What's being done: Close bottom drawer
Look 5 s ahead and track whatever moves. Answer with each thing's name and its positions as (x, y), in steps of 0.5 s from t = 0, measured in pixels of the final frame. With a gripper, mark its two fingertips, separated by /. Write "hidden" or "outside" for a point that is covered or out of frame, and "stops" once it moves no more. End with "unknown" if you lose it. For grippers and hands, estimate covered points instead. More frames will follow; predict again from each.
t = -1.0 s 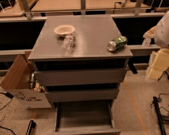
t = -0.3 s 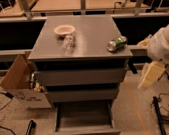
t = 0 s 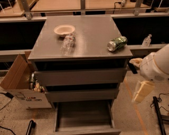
robot gripper with yellow fingers: (130, 61)/(134, 102) (127, 65)/(132, 103) (125, 72)/(130, 107) (123, 80)/(128, 114) (121, 89)/(126, 121) (116, 99)/(121, 129) (112, 108)/(117, 134) (109, 112)/(114, 134) (105, 122)/(109, 134) (106, 131)/(107, 134) (106, 134)/(107, 134)

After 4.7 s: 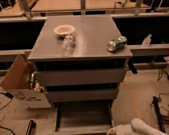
gray wooden drawer: (84, 119) (84, 119) (84, 119) (84, 119) (84, 119) (84, 119) (84, 118) (84, 115) (83, 111) (83, 108) (83, 104)
robot gripper with yellow fingers: (106, 134)/(107, 134) (106, 134)/(107, 134) (106, 134)/(106, 134) (106, 134)/(106, 134) (105, 134)/(106, 134) (102, 134)/(103, 134) (99, 134)/(99, 134) (96, 130)/(97, 132) (94, 123)/(95, 125) (93, 116)/(93, 118) (93, 111)/(93, 113)

